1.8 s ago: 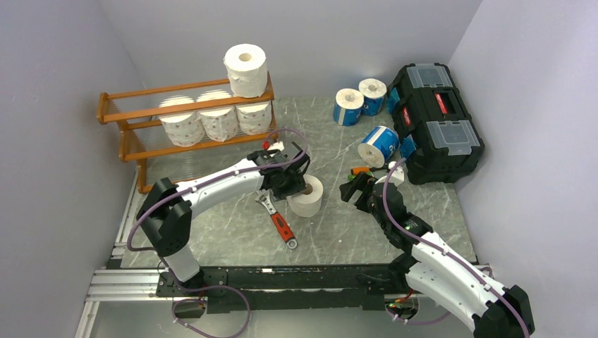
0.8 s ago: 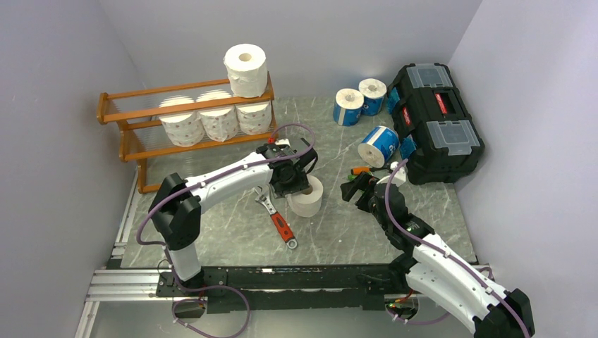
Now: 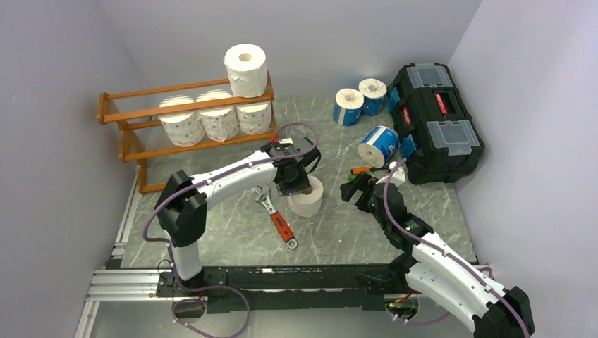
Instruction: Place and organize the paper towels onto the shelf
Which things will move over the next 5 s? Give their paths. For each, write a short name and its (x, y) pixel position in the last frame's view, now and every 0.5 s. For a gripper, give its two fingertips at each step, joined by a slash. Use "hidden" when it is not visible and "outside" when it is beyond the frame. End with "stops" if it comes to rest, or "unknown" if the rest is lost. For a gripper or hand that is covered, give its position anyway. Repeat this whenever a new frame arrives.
plain white paper roll: (306, 195) (306, 195) (301, 193) (283, 169) (240, 135) (211, 112) (198, 92) (193, 83) (195, 83) (198, 81) (199, 77)
robot's left gripper: (289, 194)/(302, 190) (292, 193)/(300, 190) (289, 192)/(296, 189) (269, 167)/(277, 163) (221, 142)/(228, 136) (180, 119)/(186, 113) (173, 99)/(178, 92) (176, 85)/(180, 78) (180, 94)/(184, 87) (182, 90)/(186, 83) (182, 86)/(186, 79)

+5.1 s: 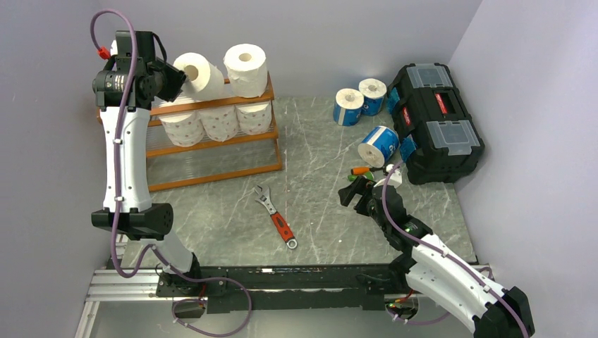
plain white paper roll: (199, 77) (202, 76) (205, 75) (206, 75) (207, 70) (207, 65) hidden hidden hidden hidden hidden
robot's left gripper: (182, 86)/(186, 79) (188, 86)/(192, 79) (189, 85)/(193, 78) (190, 85)/(195, 76) (187, 82)/(194, 70) (187, 83)/(194, 71) (183, 88)/(192, 73) (179, 93)/(190, 75) (177, 95)/(190, 77) (182, 113)/(197, 99) (194, 135)/(209, 126)
robot's right gripper: (340, 190)/(362, 198) (340, 190)/(362, 198) (340, 191)/(362, 198) (340, 191)/(362, 199) (340, 191)/(362, 199) (340, 191)/(362, 199) (340, 191)/(362, 199) (340, 191)/(362, 199) (341, 191)/(363, 199) (338, 186)/(360, 193) (336, 165)/(359, 172)

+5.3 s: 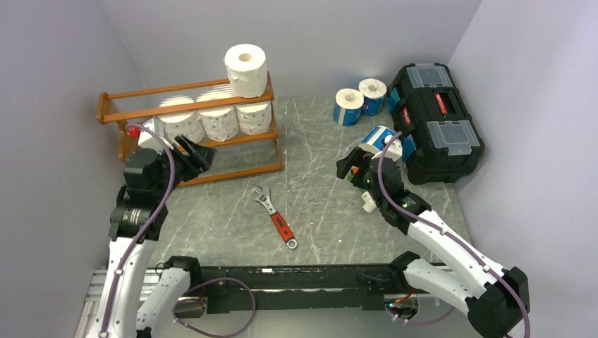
blue-wrapped paper roll: (378, 146) (378, 146) (378, 146) (377, 147) (369, 146) (343, 149) (321, 167) (316, 174) (317, 175) (317, 175) (319, 183)
robot's left gripper: (199, 155)/(214, 148) (215, 187)/(229, 182) (226, 197)/(239, 192) (229, 198)/(242, 194) (229, 199)/(242, 194) (232, 201)/(244, 196) (232, 202)/(245, 197) (235, 201)/(247, 196) (265, 207)/(275, 206) (297, 200)/(306, 202) (302, 200)/(311, 201)
robot's right gripper: (339, 162)/(362, 170) (359, 149)/(380, 164) (372, 130)/(390, 148) (375, 133)/(395, 149) (367, 134)/(387, 147) (330, 142)/(353, 149) (306, 163)/(330, 166) (305, 166)/(332, 169) (333, 138)/(343, 143) (317, 140)/(327, 145) (324, 162)/(334, 166)

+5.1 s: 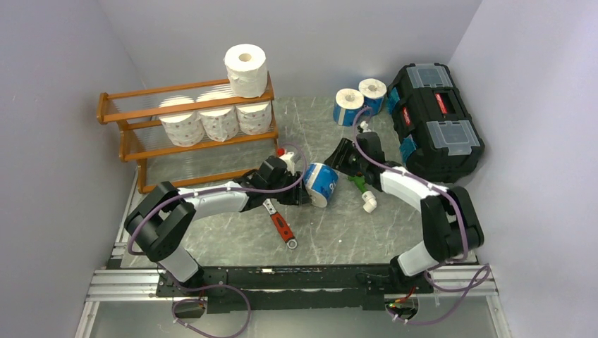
blue-wrapped paper roll: (320, 184) (320, 192) (319, 194) (319, 194) (319, 194) (319, 194) (319, 194) (323, 194) (322, 198) (313, 208) (313, 208)
robot's left gripper: (302, 200)/(311, 200) (295, 198)/(305, 199) (282, 195)/(298, 194) (298, 193)/(313, 191) (299, 198)/(312, 193) (301, 200)/(314, 194) (306, 200)/(316, 195) (310, 199)/(316, 196) (308, 197)/(312, 195) (294, 179)/(298, 179) (284, 208)/(298, 206)
robot's right gripper: (324, 163)/(334, 167) (334, 179)/(344, 184) (338, 182)/(354, 189) (338, 180)/(355, 187) (339, 180)/(357, 187) (340, 181)/(358, 187) (340, 182)/(358, 187) (340, 182)/(358, 187) (340, 182)/(358, 187) (341, 181)/(359, 187) (335, 186)/(352, 192)

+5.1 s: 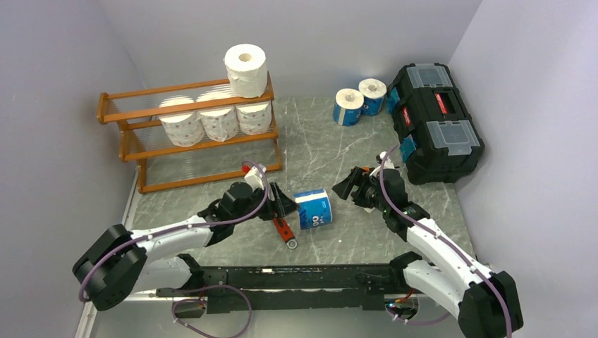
blue-wrapped paper roll: (313, 208) (313, 208) (315, 210) (319, 211) (321, 211) (317, 206) (309, 196) (266, 175) (256, 172) (255, 168) (251, 165)
robot's left gripper: (285, 208)/(299, 206) (296, 207)/(306, 204) (300, 211)/(310, 206) (306, 213)/(313, 210) (308, 212)/(314, 211) (309, 211)/(313, 210) (297, 195)/(303, 196) (262, 173)/(271, 175) (257, 166)/(266, 168) (257, 156)/(265, 159) (256, 152)/(262, 154)
robot's right gripper: (334, 187)/(351, 193) (328, 191)/(343, 197) (325, 194)/(339, 202) (323, 195)/(336, 203) (320, 196)/(332, 204) (320, 196)/(332, 204) (329, 180)/(346, 185) (333, 182)/(353, 188) stops

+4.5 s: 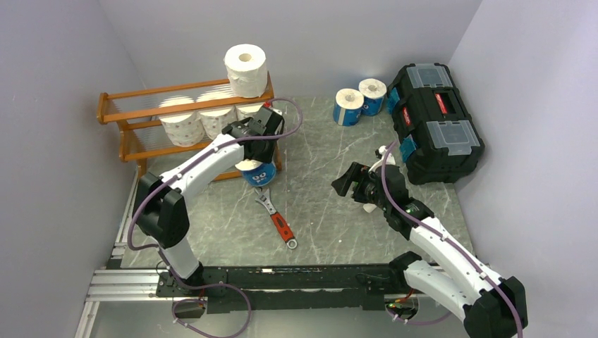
blue-wrapped paper roll: (255, 168) (251, 165) (249, 162) (248, 161) (247, 161) (247, 161) (247, 161) (249, 159) (253, 155) (255, 152) (257, 150)
robot's left gripper: (257, 156)/(265, 158) (255, 151)/(262, 153) (250, 147)/(262, 150) (247, 148)/(266, 152) (229, 179)/(255, 180) (230, 180)/(251, 175) (233, 186)/(253, 180) (240, 172)/(257, 167) (244, 168)/(259, 163) (247, 164)/(262, 160) (251, 162)/(265, 157)

